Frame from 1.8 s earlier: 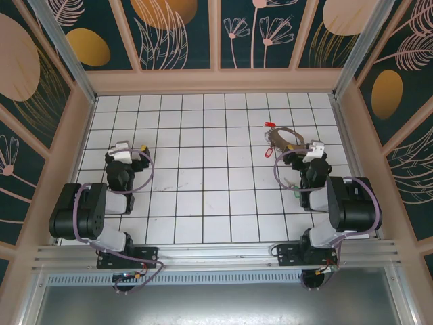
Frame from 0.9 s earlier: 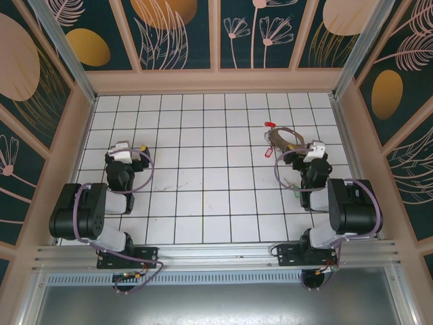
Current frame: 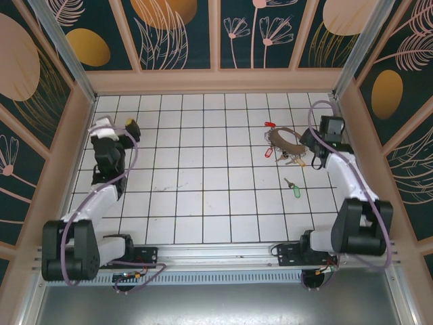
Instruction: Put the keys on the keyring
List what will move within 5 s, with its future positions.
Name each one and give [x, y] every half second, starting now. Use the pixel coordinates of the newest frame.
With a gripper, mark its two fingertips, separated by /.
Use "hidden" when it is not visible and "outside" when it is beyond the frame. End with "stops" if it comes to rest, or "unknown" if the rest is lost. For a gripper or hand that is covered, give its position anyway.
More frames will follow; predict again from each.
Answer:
large metal keyring with keys: [287, 142] [287, 142] [287, 142] [275, 142] [264, 141] [238, 164] [227, 173] stops
red-headed key: [270, 126] [270, 126] [270, 126] [267, 123] [264, 119] [260, 160] [258, 177] [258, 177] [258, 177] hidden hidden
robot's left gripper: [105, 129]/[129, 121] [121, 142]/[141, 132] [125, 144]/[144, 134] [125, 143]/[144, 133] [126, 144]/[145, 134] [129, 144]/[148, 135] [132, 143]/[150, 134] [134, 142]/[152, 133] [146, 142]/[164, 137] [158, 143]/[177, 144] [159, 143]/[178, 144]
robot's right gripper: [308, 137]/[323, 146] [305, 146]/[315, 152] [305, 147]/[309, 149] [300, 147]/[300, 147] [265, 153]/[265, 153] [217, 175]/[217, 175] [224, 183]/[229, 182] [234, 169]/[241, 169] [266, 164]/[276, 167] [246, 174]/[254, 178] [247, 176]/[259, 181]

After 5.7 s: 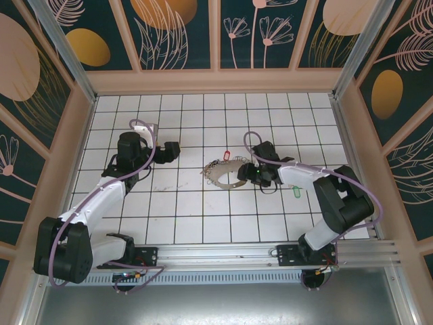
red-headed key: hidden [258, 177] hidden hidden hidden [237, 189] stops
robot's left gripper: [158, 143]/[177, 144] [157, 143]/[177, 144] [157, 143]/[177, 144] [157, 143]/[177, 144] [158, 145]/[178, 146] [174, 147]/[192, 153] [193, 158]/[209, 170] [196, 161]/[207, 172] stops
robot's right gripper: [241, 176]/[254, 180] [241, 171]/[254, 174] [246, 162]/[258, 166] [238, 185]/[251, 188] [214, 193]/[227, 194] [264, 162]/[276, 167] [281, 173]/[290, 178] [255, 179]/[261, 185] [251, 177]/[254, 185] [251, 178]/[253, 182] [252, 179]/[252, 179]

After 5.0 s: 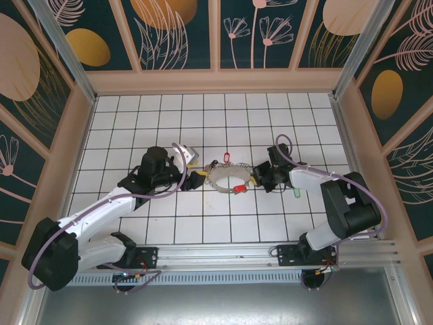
large metal keyring with keys: [229, 177] [223, 168] [231, 160] [222, 167] [214, 174] [207, 180] [200, 186] [201, 187] [201, 187] [202, 188] [203, 185]
red-headed key: [237, 189] [242, 173] [242, 165] hidden hidden hidden hidden hidden hidden hidden hidden
robot's left gripper: [198, 163]/[207, 174] [195, 151]/[205, 166] [177, 132]/[191, 149] [185, 142]/[197, 160] [194, 155]/[199, 168] [196, 167]/[198, 178] [198, 173]/[198, 176] [196, 175]/[196, 175] [199, 178]/[199, 178] [200, 178]/[200, 178] [193, 167]/[196, 178]
robot's right gripper: [252, 179]/[252, 179] [240, 158]/[240, 158] [230, 147]/[230, 147] [224, 154]/[224, 154] [208, 171]/[208, 171] [205, 175]/[205, 175] [201, 176]/[201, 176] [202, 177]/[203, 170] [206, 179]/[207, 169] [203, 179]/[203, 175] [205, 175]/[205, 175]

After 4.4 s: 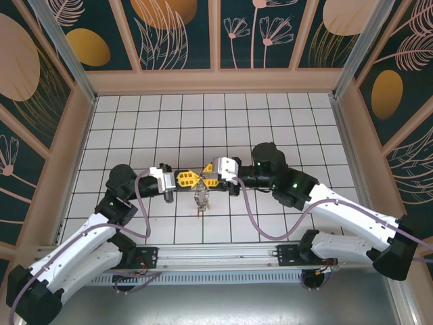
red-headed key: hidden hidden [198, 174] hidden [204, 178] [202, 180] [201, 182] stops
robot's left gripper: [199, 178]/[200, 179] [194, 166]/[198, 179] [197, 169]/[199, 178] [200, 171]/[200, 175] [201, 175]/[201, 176] [201, 173]/[201, 174] [201, 175]/[201, 176] [200, 175]/[201, 176] [201, 179]/[201, 179] [202, 178]/[202, 179] [197, 168]/[198, 174]

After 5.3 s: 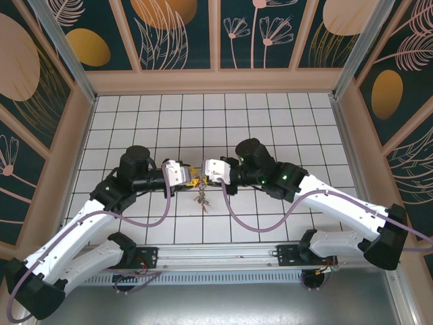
robot's left gripper: [197, 173]/[198, 180] [200, 174]/[200, 178] [202, 176]/[202, 177] [204, 174]/[204, 174] [204, 174]/[204, 174] [202, 181]/[202, 182] [202, 182]/[202, 182] [199, 178]/[200, 185] [200, 181]/[200, 182] [201, 180]/[201, 181] [201, 176]/[201, 176]
robot's right gripper: [204, 178]/[204, 178] [203, 178]/[203, 178] [206, 178]/[206, 172] [208, 178]/[209, 171] [205, 178]/[206, 173] [204, 183]/[204, 181] [203, 183]/[203, 183] [204, 183]/[204, 183] [203, 182]/[203, 182] [203, 183]/[203, 180] [202, 178]/[203, 173]

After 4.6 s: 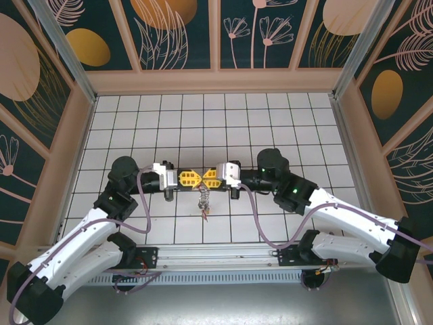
robot's left gripper: [202, 179]/[202, 180] [201, 176]/[201, 177] [197, 170]/[198, 180] [194, 172]/[196, 184] [197, 177]/[198, 181] [197, 180]/[197, 181] [197, 179]/[197, 180] [198, 181]/[198, 182] [198, 182]/[198, 182] [198, 179]/[199, 184] [198, 177]/[199, 184]

